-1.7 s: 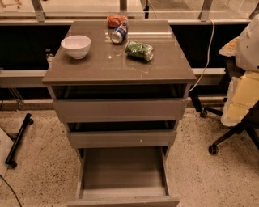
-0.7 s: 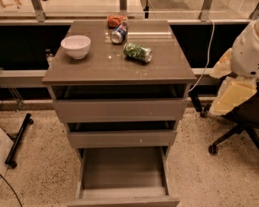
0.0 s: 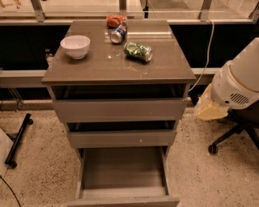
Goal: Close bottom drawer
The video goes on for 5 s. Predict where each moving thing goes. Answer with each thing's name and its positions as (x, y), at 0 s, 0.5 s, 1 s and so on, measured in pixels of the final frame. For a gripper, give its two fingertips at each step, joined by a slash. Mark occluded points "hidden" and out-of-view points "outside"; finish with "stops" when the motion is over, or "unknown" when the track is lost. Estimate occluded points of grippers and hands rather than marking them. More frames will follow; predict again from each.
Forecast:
robot gripper with yellow fingers: (195, 108)/(197, 116) (195, 108)/(197, 114) (188, 116)/(189, 122) (176, 128)/(178, 133) (171, 134)/(172, 138) (167, 136)/(167, 140) (161, 138)/(162, 142) (159, 139)/(159, 144) (158, 139)/(159, 144) (159, 137)/(158, 146) (161, 131)/(157, 154)

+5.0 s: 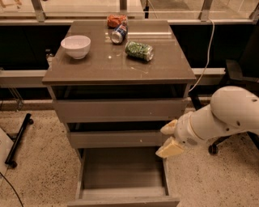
robot gripper with yellow fingers: (161, 131)/(157, 154) (160, 144)/(159, 153) (159, 150)/(160, 154) (159, 155)/(159, 159) (158, 163)/(159, 167) (158, 170)/(158, 174) (156, 171)/(156, 175) (153, 173)/(154, 176) (152, 175)/(153, 179) (151, 180)/(152, 184) (151, 188)/(153, 192)

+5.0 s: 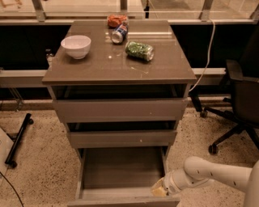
gray bottom drawer: (124, 177) (124, 177) (124, 177) (124, 176) (123, 175) (123, 168) (123, 166) (123, 164) (123, 158) (123, 157) (123, 155)
robot gripper with yellow fingers: (151, 188)/(153, 192) (151, 196)/(152, 200) (151, 204)/(152, 205) (150, 203)/(152, 205) (150, 203)/(151, 205) (146, 194)/(148, 198) (144, 190)/(146, 193) (144, 186)/(146, 189) (146, 178)/(147, 182) (144, 175)/(146, 179) (142, 171)/(144, 175)

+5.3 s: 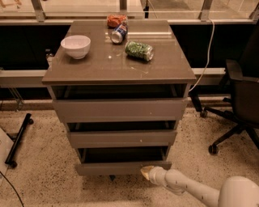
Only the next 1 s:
robot gripper with yellow fingers: (141, 169)/(143, 173) (140, 166)/(140, 170) (140, 163)/(138, 167)

